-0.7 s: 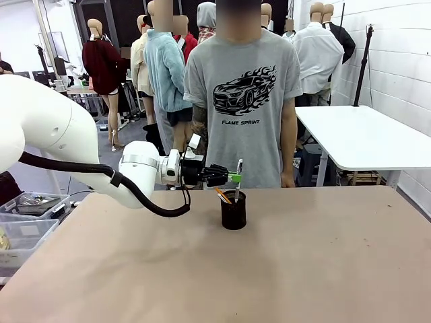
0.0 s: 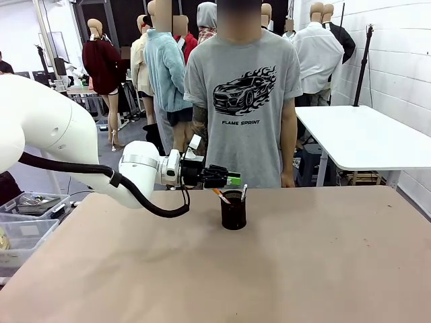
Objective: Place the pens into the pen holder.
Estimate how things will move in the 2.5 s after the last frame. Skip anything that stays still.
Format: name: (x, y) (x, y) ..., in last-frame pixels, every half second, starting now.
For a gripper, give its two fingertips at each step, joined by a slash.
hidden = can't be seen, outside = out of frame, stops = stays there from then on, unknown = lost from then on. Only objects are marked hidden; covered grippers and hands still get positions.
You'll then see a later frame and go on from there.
robot's left gripper: (241, 182)/(241, 177) (234, 170)/(233, 165) (186, 147)/(183, 142) (122, 176)/(115, 173) (106, 193)/(95, 192) (106, 193)/(95, 191)

